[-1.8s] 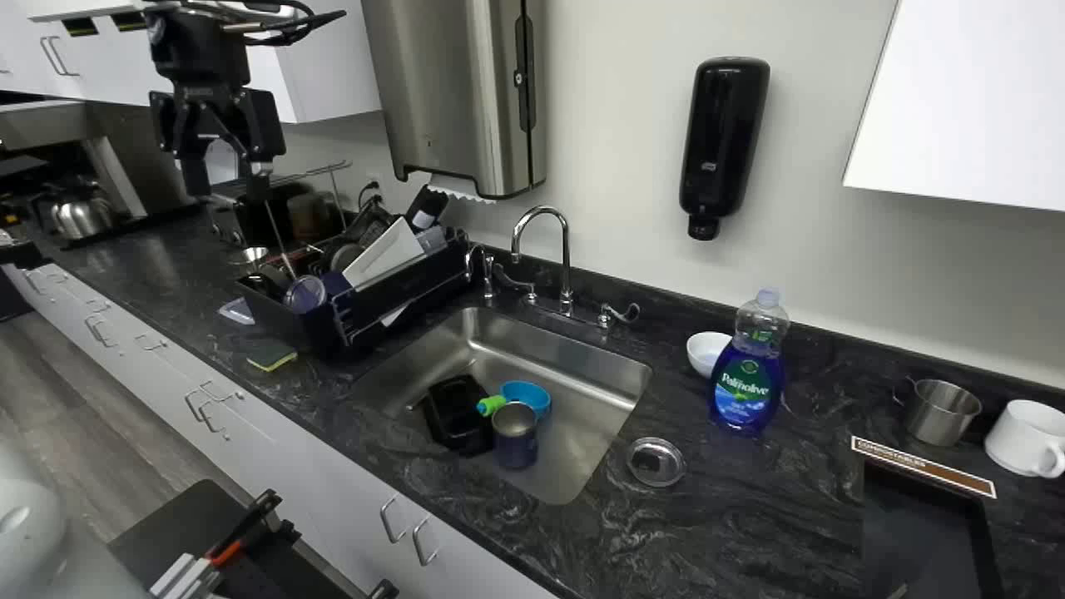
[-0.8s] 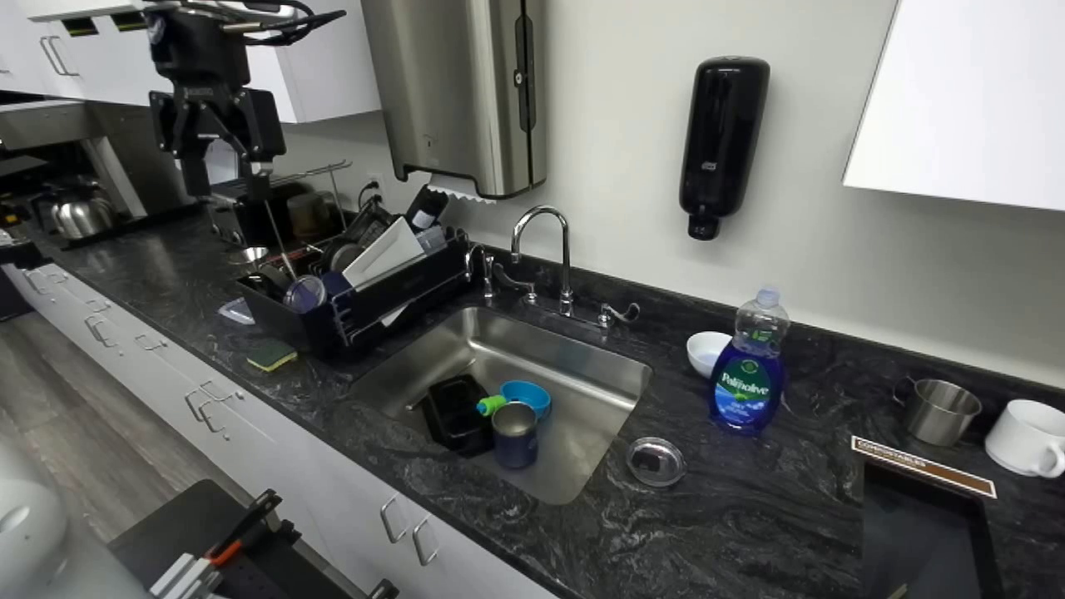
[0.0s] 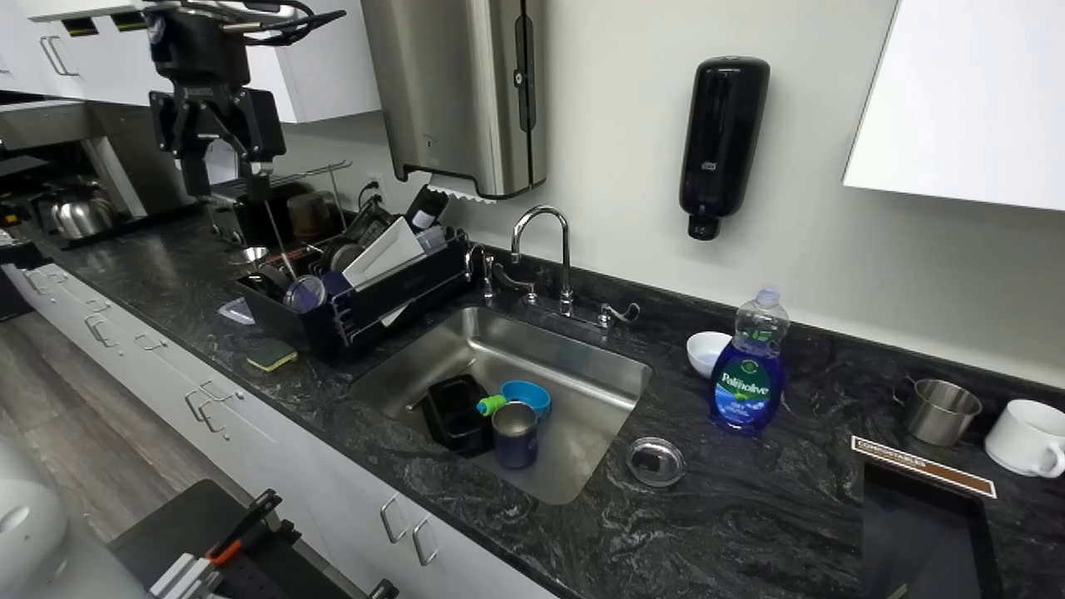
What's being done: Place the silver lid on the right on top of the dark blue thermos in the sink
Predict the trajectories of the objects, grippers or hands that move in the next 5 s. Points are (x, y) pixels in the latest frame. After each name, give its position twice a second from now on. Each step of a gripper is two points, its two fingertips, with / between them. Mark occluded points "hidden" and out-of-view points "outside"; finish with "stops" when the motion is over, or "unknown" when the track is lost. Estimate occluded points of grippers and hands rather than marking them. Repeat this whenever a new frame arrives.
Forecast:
gripper: (259, 200)/(202, 196) (259, 200)/(202, 196) (259, 200)/(202, 196) (259, 200)/(202, 196) (259, 200)/(202, 196) (259, 200)/(202, 196) (259, 200)/(202, 196) (259, 200)/(202, 196) (309, 195)/(257, 193) (365, 209)/(317, 213) (403, 238)/(359, 247)

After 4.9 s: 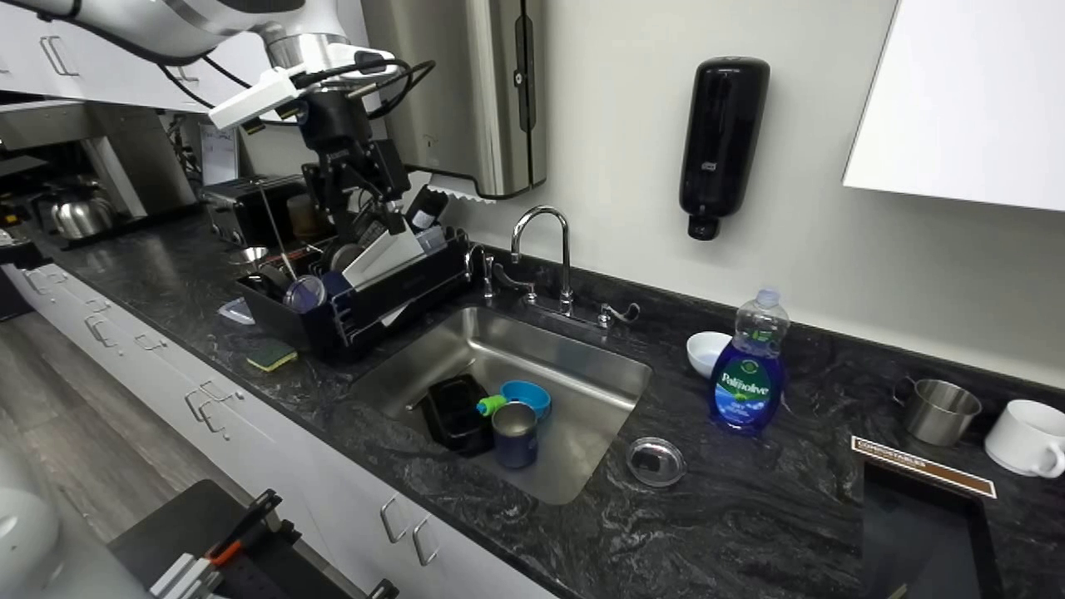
gripper: (397, 233)/(352, 241) (443, 273)/(400, 285) (473, 297)/(430, 311) (472, 295)/(428, 310) (472, 295)/(429, 310) (509, 332)/(468, 341) (543, 348)/(507, 360) (556, 368)/(524, 381) (577, 388)/(547, 400) (597, 414)/(567, 425) (601, 417)/(573, 427)

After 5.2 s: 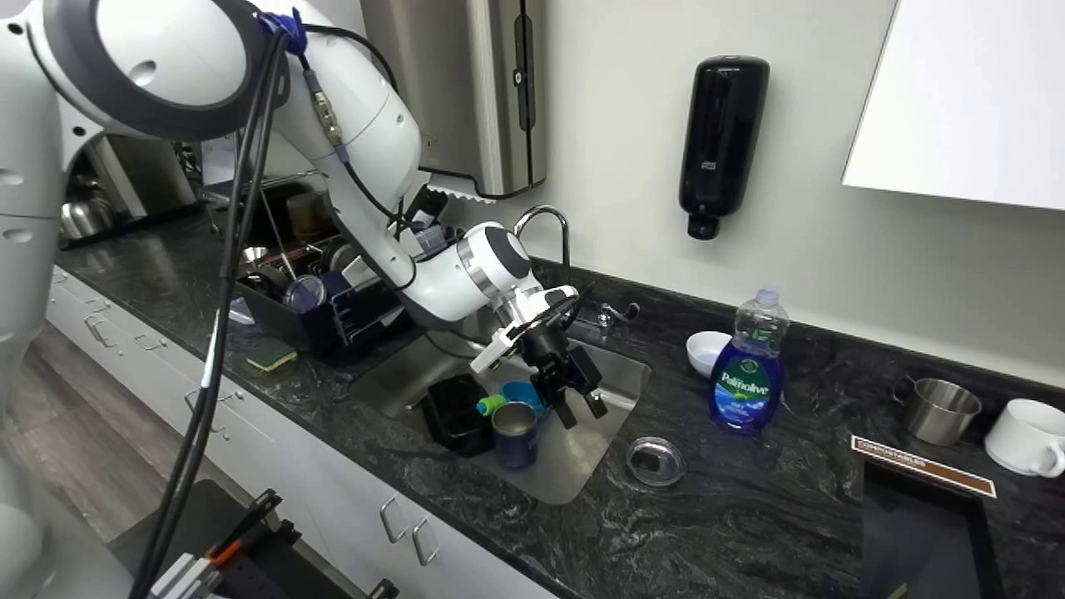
round silver lid: (654, 461) (654, 461) (654, 461) (654, 461) (654, 461) (654, 461) (654, 461) (654, 461) (666, 464) (667, 461) (636, 438)
gripper: (601, 417)/(573, 427) (602, 417)/(574, 427) (621, 430)/(594, 438) (639, 425)/(613, 435) (647, 430)/(622, 441) (653, 435)/(628, 445) (651, 440)/(625, 450) (649, 443)/(628, 451) (648, 446)/(642, 449) (648, 446)/(646, 446) (619, 423)/(617, 424)

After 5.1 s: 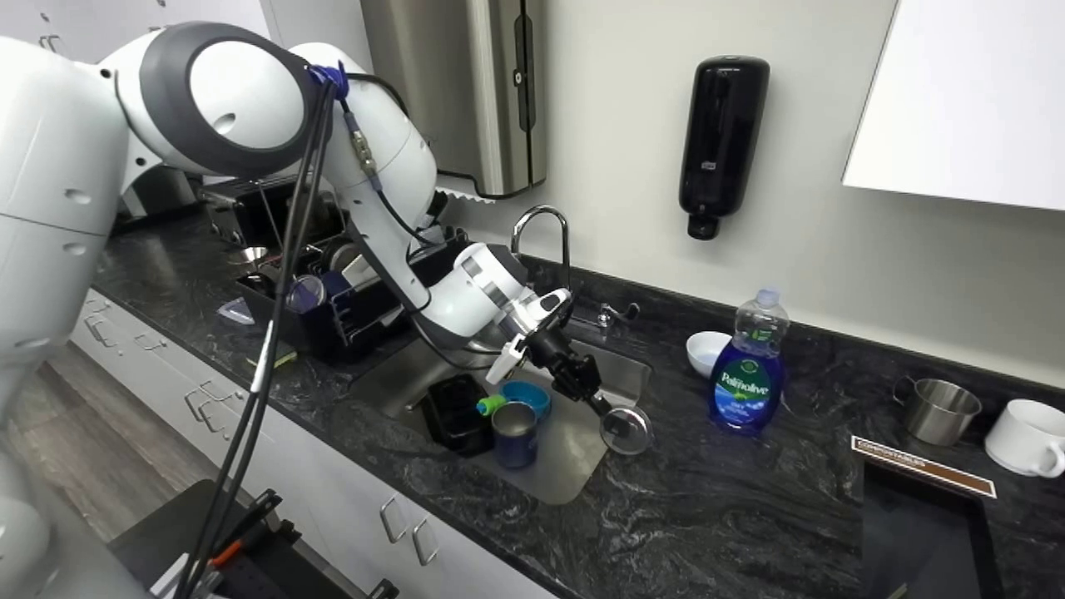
round silver lid: (626, 431) (603, 411) (581, 391) (562, 386) (544, 381) (521, 383) (506, 381) (503, 380) (509, 386) stops
gripper: (608, 414)/(606, 415) (586, 395)/(584, 396) (565, 379)/(563, 381) (546, 370)/(544, 372) (527, 366)/(525, 368) (505, 369)/(503, 371) (490, 367)/(487, 369) (487, 368)/(485, 370) (495, 375)/(493, 376) stops

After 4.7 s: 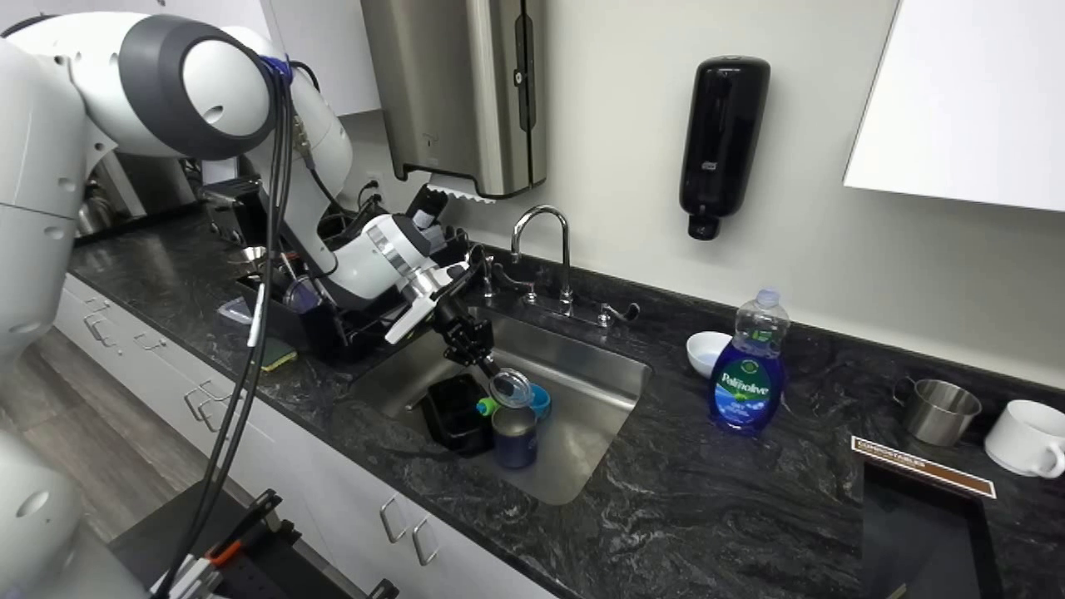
round silver lid: (511, 388) (511, 388) (511, 391) (512, 393) (512, 396) (509, 405) (510, 414) (511, 413) (513, 412) (518, 412) (523, 411)
gripper: (496, 375)/(494, 376) (496, 375)/(494, 376) (495, 377)/(493, 379) (498, 378)/(496, 379) (498, 383)/(496, 384) (494, 391)/(492, 393) (495, 397)/(493, 399) (495, 397)/(493, 399) (496, 398)/(494, 399) (499, 397)/(498, 399) (506, 399)/(504, 401)

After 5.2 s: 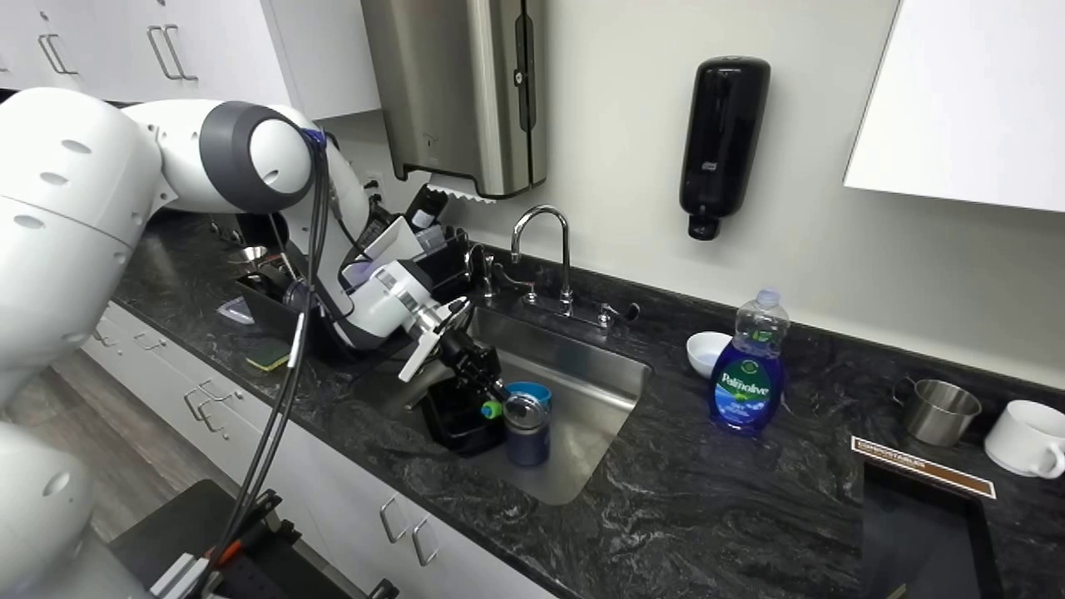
gripper: (507, 399)/(506, 401) (509, 401)/(508, 402) (511, 402)/(509, 404) (514, 399)/(507, 407) (517, 388)/(497, 407) (521, 376)/(495, 394) (525, 366)/(494, 380) (530, 366)/(494, 375) (534, 370)/(495, 377) (536, 377)/(515, 380) (533, 386)/(533, 386)

